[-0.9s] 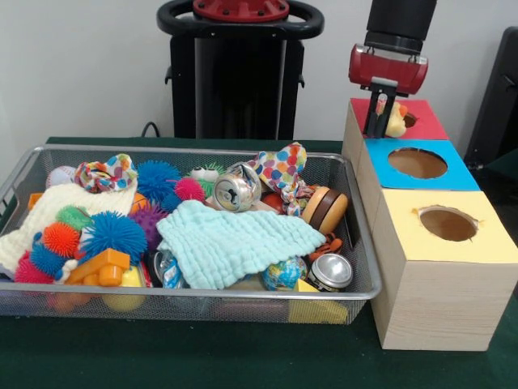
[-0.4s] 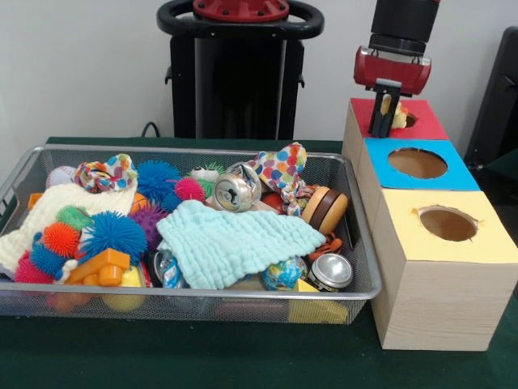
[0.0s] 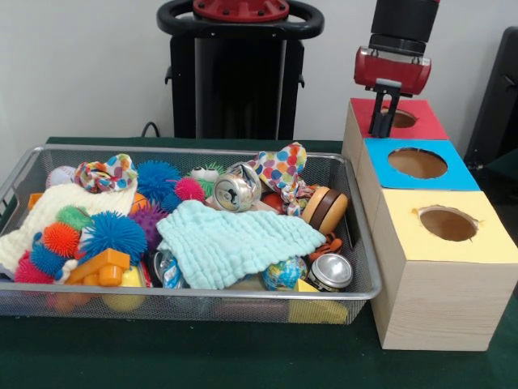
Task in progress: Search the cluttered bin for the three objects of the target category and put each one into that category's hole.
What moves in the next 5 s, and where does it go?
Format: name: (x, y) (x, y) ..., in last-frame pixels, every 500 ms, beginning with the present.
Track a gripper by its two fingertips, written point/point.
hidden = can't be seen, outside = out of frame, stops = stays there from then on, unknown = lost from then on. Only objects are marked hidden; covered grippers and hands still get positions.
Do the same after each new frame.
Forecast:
gripper: (371, 134)/(371, 134) (372, 133)/(372, 133) (369, 127)/(369, 127) (351, 123)/(351, 123) (328, 127)/(328, 127) (306, 129)/(306, 129) (247, 134)/(247, 134) (207, 132)/(207, 132) (172, 150)/(172, 150) (142, 169)/(142, 169) (116, 187)/(116, 187)

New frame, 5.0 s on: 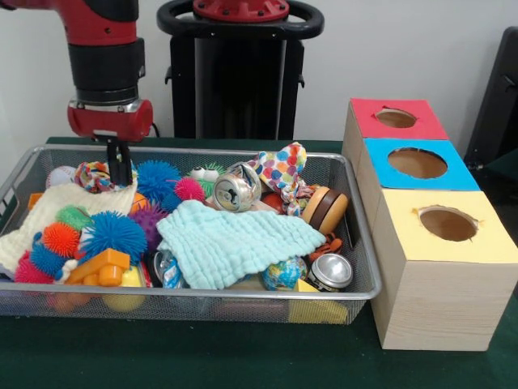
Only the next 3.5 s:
cream cloth: (63, 217) (63, 217) (59, 222) (57, 228) (58, 228) (60, 226) (61, 224) (70, 220)
polka dot cloth: (106, 174) (106, 174) (108, 179) (110, 182) (112, 183) (116, 183) (124, 183) hidden
small green spiky ball: (73, 221) (72, 223) (66, 242) (67, 251) (70, 251) (77, 249) (88, 247) (103, 241)
orange spiky ball: (61, 240) (61, 241) (56, 252) (59, 256) (62, 256) (67, 254) (76, 254) (87, 254)
small blue spiky ball: (49, 257) (49, 258) (41, 265) (41, 268) (44, 268) (48, 267) (57, 267) (70, 270)
pink spiky ball: (34, 271) (34, 271) (28, 279) (27, 283) (28, 282) (31, 281) (39, 280) (53, 284)
large blue spiky ball: (113, 239) (113, 239) (111, 244) (111, 247) (114, 248) (119, 247) (129, 245) (147, 241)
orange building block: (100, 271) (100, 271) (102, 271) (103, 271) (104, 271) (106, 271) (112, 271) (120, 271)
purple spiky ball: (146, 224) (146, 224) (146, 225) (146, 225) (147, 225) (150, 223) (156, 222) (168, 218)
yellow ball: (124, 290) (124, 290) (125, 291) (126, 291) (126, 291) (128, 291) (134, 292) (142, 293)
mint green cloth: (231, 242) (231, 242) (231, 242) (231, 242) (231, 242) (233, 242) (236, 241) (243, 239)
crushed blue can: (170, 271) (170, 271) (171, 271) (173, 271) (173, 271) (175, 271) (179, 271) (187, 270)
gripper: (122, 182)/(122, 182) (95, 204)/(95, 204) (82, 254)/(82, 254) (87, 270)/(87, 270) (91, 268)/(91, 268) (98, 266)/(98, 266) (115, 261)/(115, 261) (140, 251)/(140, 251)

